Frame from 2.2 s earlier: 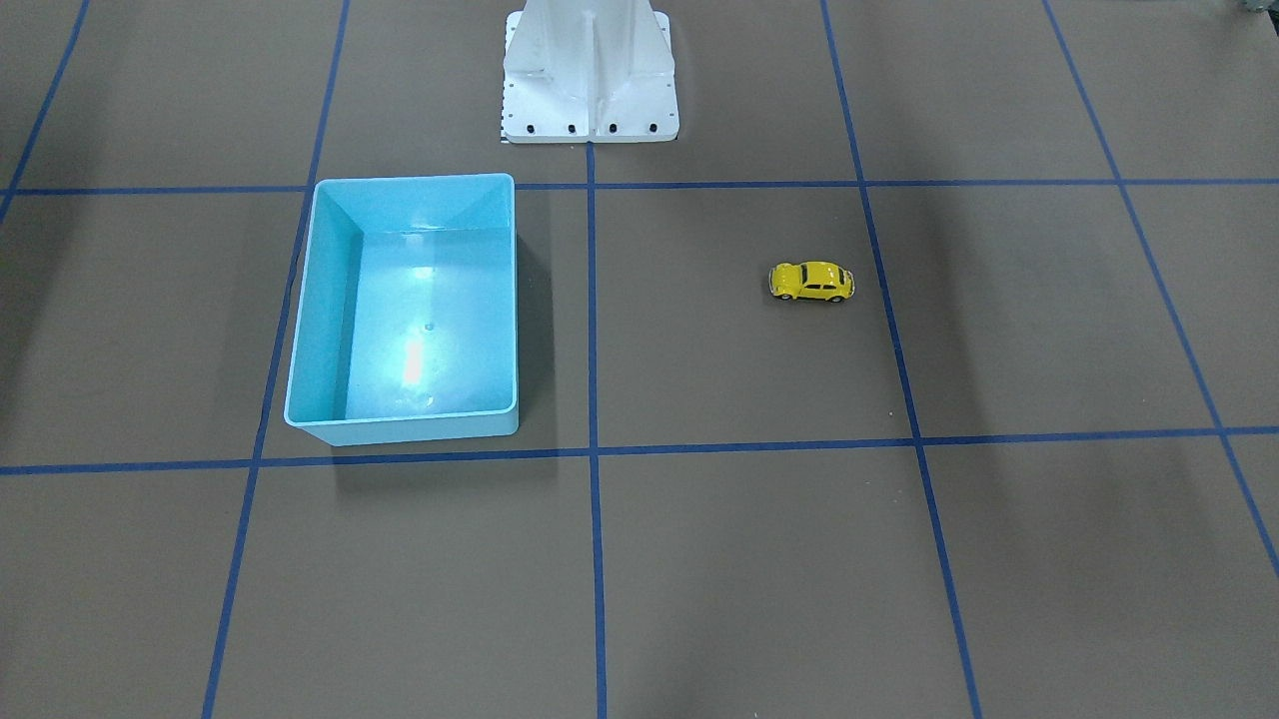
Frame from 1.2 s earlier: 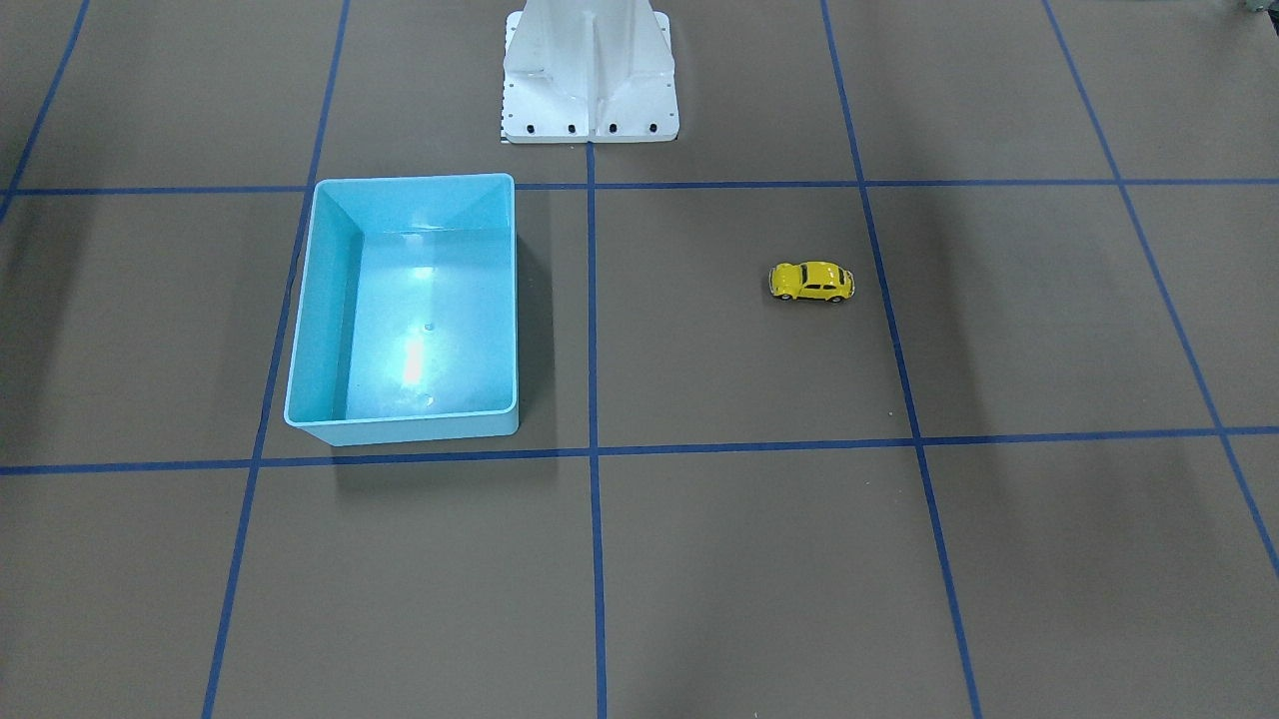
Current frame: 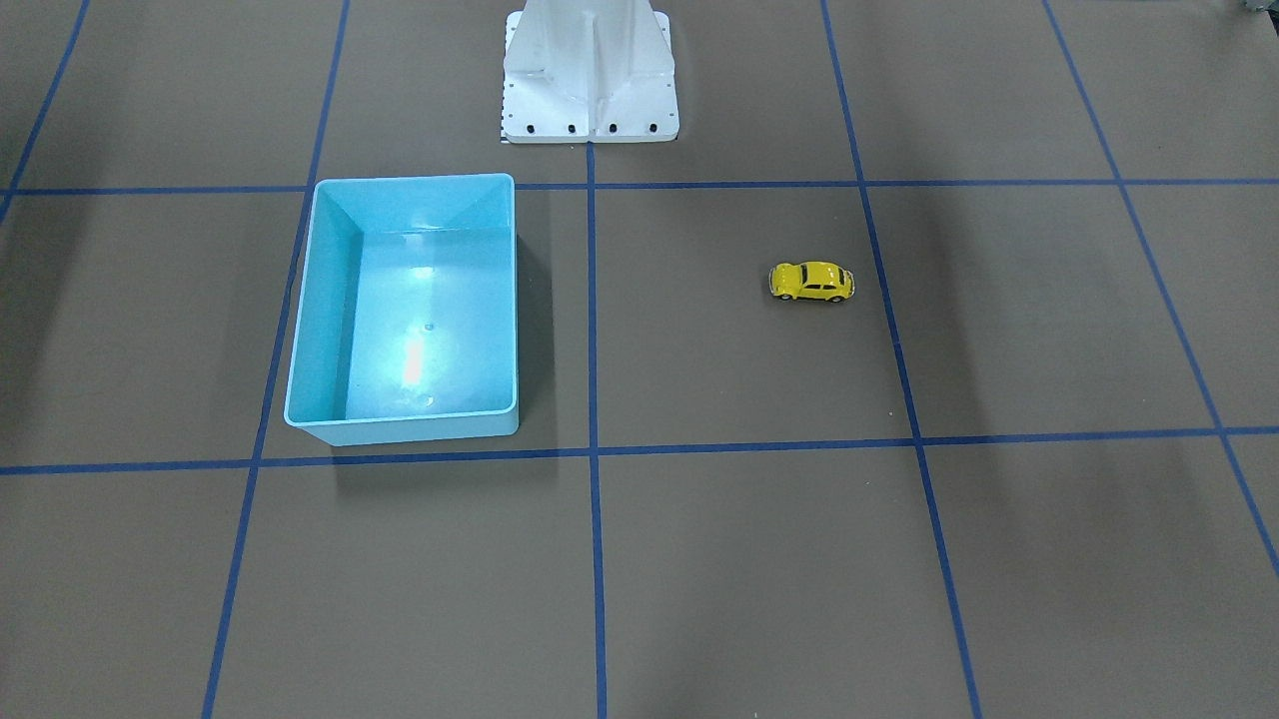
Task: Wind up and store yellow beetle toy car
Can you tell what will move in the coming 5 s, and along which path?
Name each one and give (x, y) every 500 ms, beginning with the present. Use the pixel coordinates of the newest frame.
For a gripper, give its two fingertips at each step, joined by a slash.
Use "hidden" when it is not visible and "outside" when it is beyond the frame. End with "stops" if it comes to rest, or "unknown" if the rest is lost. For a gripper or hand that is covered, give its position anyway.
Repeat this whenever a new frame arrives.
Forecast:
robot's left gripper: outside outside outside outside (1194, 326)/(1110, 288) (1000, 297)/(944, 237) (911, 286)/(876, 222) (839, 276)/(817, 214) (801, 266)/(789, 209) (798, 274)/(788, 220) (797, 298)/(787, 243)

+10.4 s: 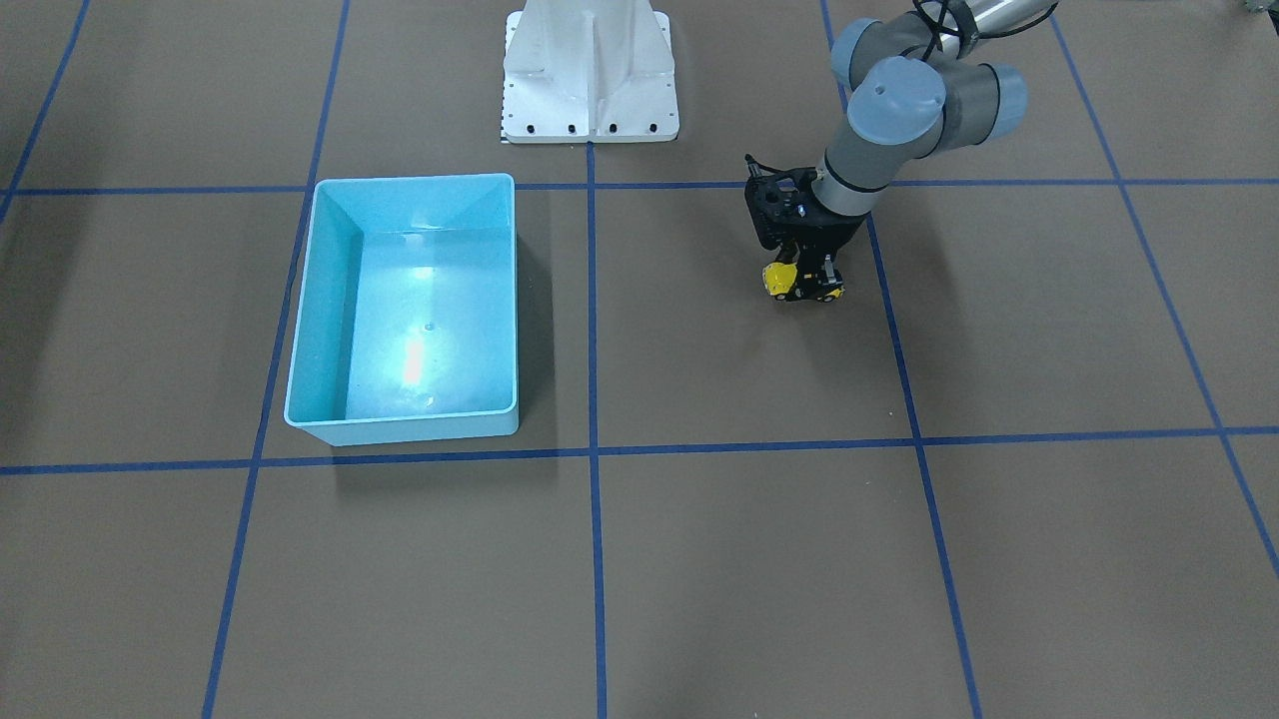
yellow beetle toy car: (803, 282) (809, 283) (823, 281) (845, 278) (867, 273) (887, 267) (891, 264) (890, 263) (880, 262) (761, 269) (641, 275)
robot's left gripper: (791, 297)/(782, 268) (795, 300)/(785, 271) (808, 298)/(798, 269) (833, 295)/(822, 267) (852, 291)/(841, 263) (874, 284)/(863, 256) (893, 280)/(882, 251) (910, 275)/(898, 247) (929, 282)/(910, 238) (945, 286)/(920, 233) (990, 301)/(955, 248)

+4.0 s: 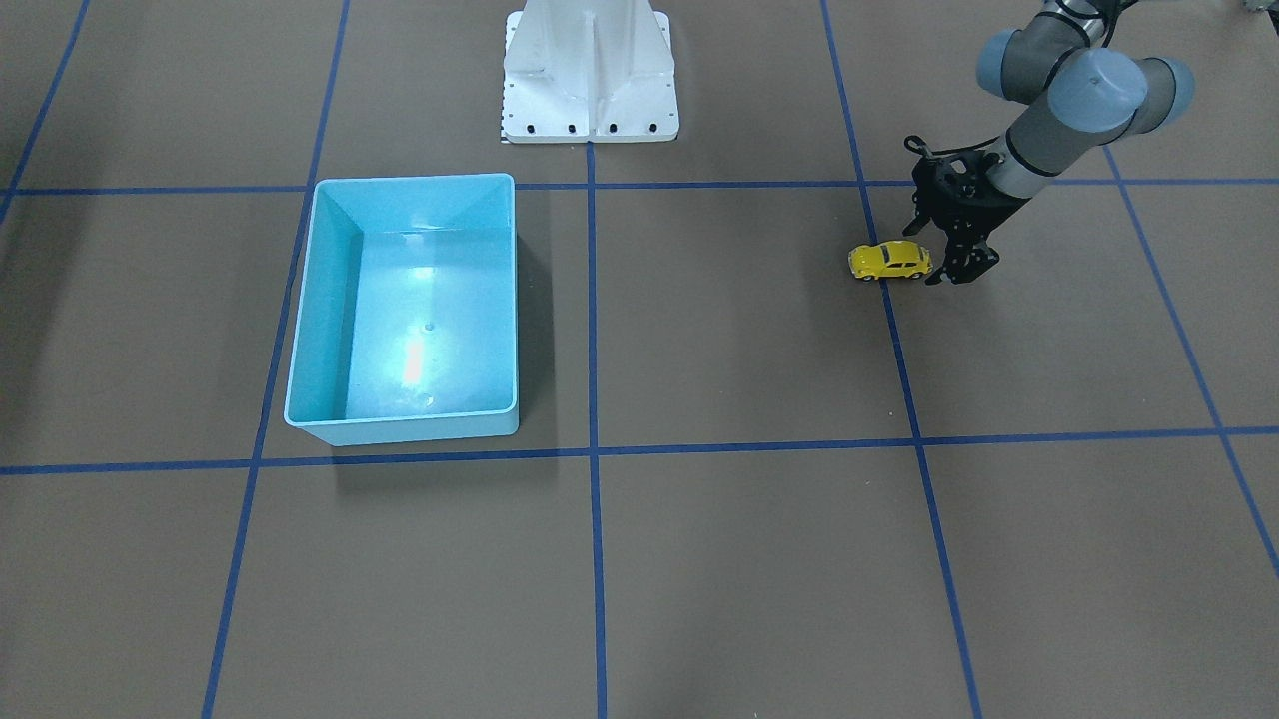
yellow beetle toy car: (889, 262) (770, 268) (651, 275) (564, 280) stops
robot's left gripper: (926, 280)/(909, 241) (944, 286)/(919, 233) (984, 299)/(950, 246) (1085, 312)/(1033, 261) (1232, 304)/(1156, 273) outside/(1260, 275) outside outside outside outside outside
robot's right gripper: outside outside outside outside outside outside outside (38, 237)/outside (177, 226)/(78, 278) (319, 203)/(249, 262) (454, 163)/(411, 226)

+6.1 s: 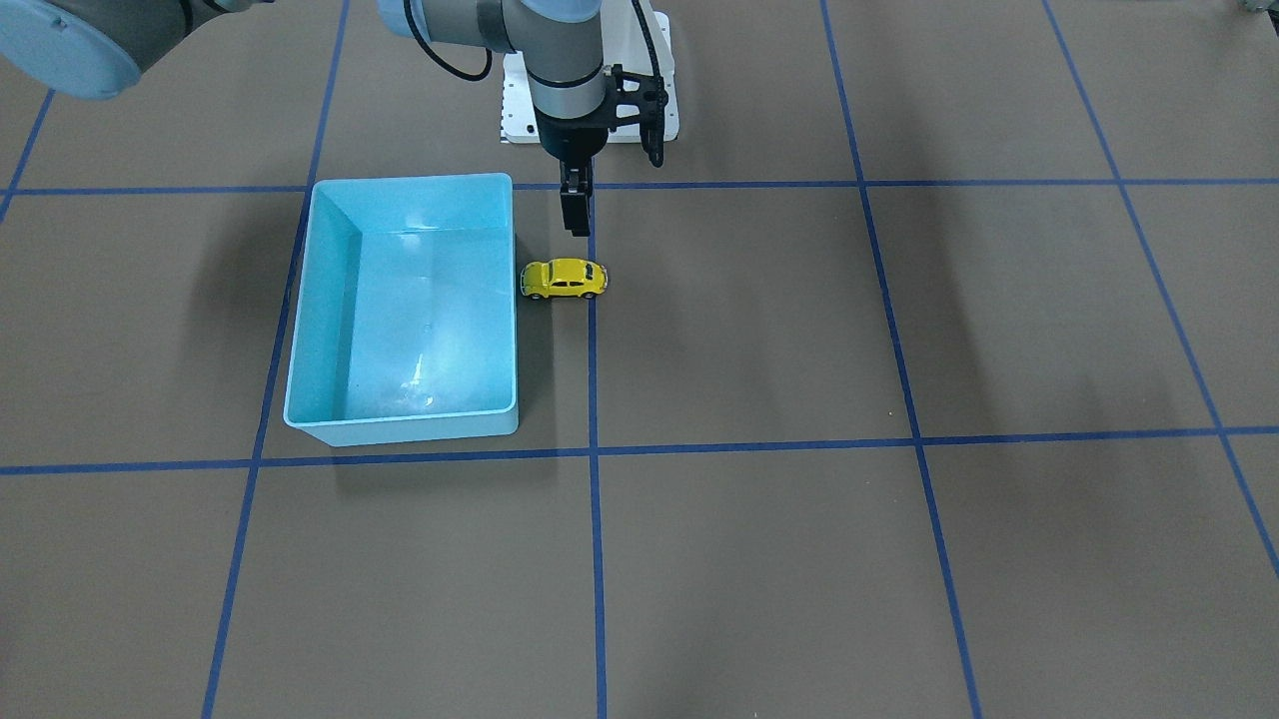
yellow beetle toy car: (564, 280) (564, 280) (564, 280) (565, 280) (565, 280) (566, 285) (569, 269) (547, 237) (480, 235) (449, 267) (430, 299)
robot's right gripper: (585, 182)/(582, 237) (586, 202)/(590, 254) (571, 233)/(578, 284) (567, 255)/(572, 307) (567, 267)/(572, 319) (568, 272)/(573, 318) (573, 272)/(575, 299) (567, 210)/(569, 239) (487, 225)/(486, 256) (420, 262)/(418, 293) (413, 290)/(411, 320)

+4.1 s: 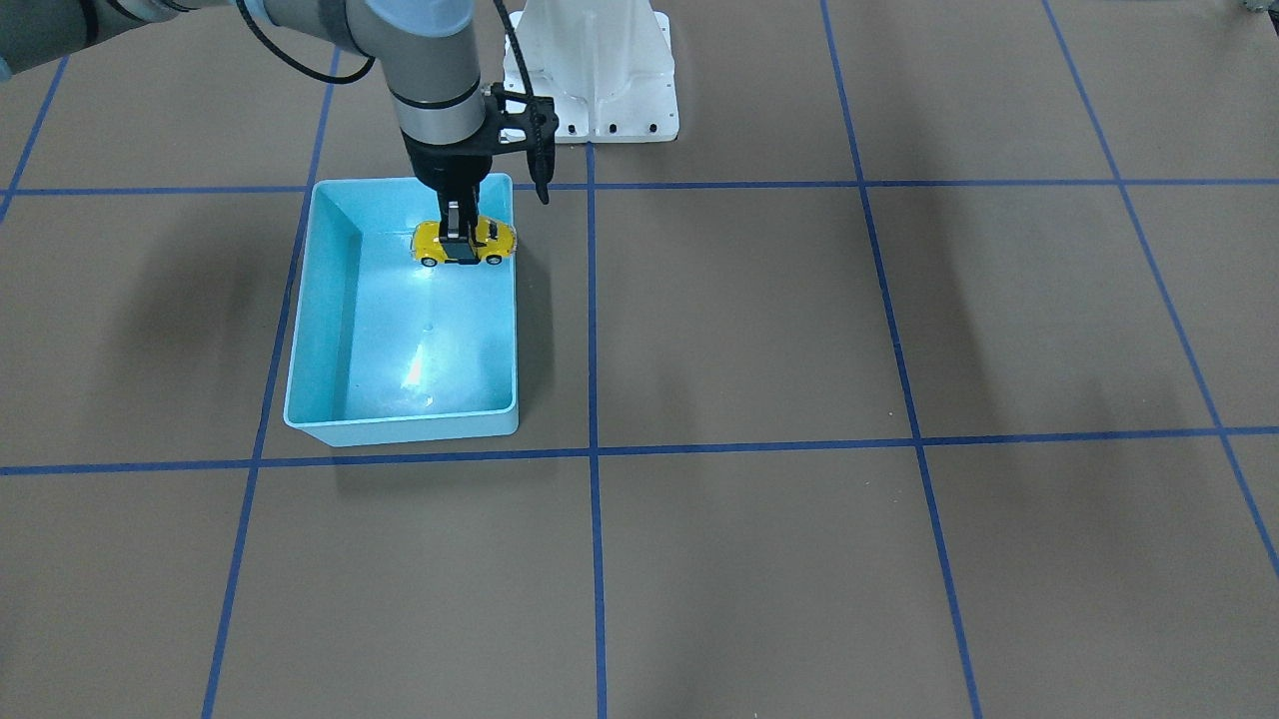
yellow beetle toy car: (464, 242) (445, 273) (426, 305) (418, 322) stops
robot's right gripper: (471, 232)/(469, 264) (415, 269)/(413, 300) (413, 291)/(412, 321) (413, 275)/(411, 323) (326, 253)/(302, 324) (49, 280)/outside outside outside outside outside outside

